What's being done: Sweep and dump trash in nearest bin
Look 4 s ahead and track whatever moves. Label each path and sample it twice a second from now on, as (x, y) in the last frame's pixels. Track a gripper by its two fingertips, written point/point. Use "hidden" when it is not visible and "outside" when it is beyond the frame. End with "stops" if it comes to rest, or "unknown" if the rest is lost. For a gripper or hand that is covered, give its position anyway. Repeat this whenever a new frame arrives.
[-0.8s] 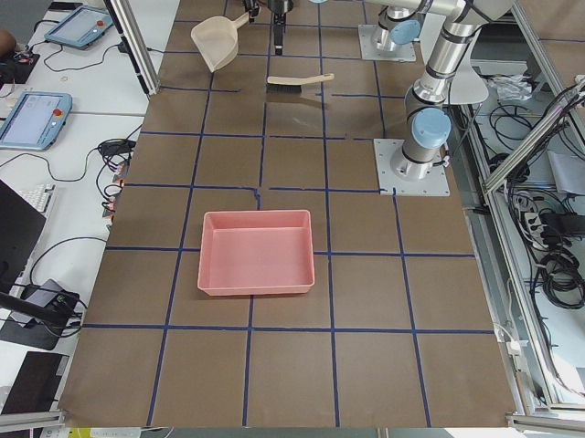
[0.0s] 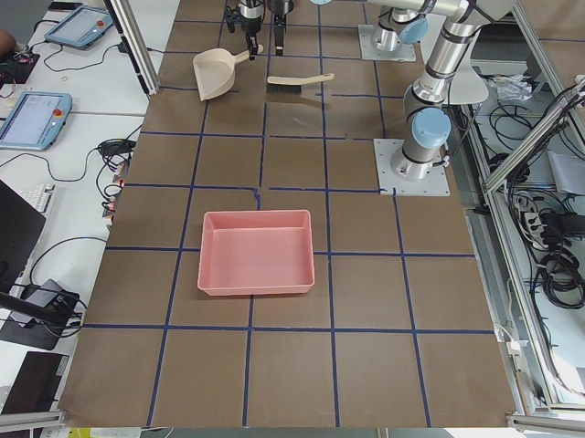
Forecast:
beige dustpan: (218, 71) (219, 77) (220, 83) stops
robot's right gripper: (252, 61)/(251, 56) (252, 73)/(251, 68) (253, 76)/(252, 71) (252, 75)/(251, 67) (249, 55)/(248, 45) (259, 20)/(258, 10) outside outside outside

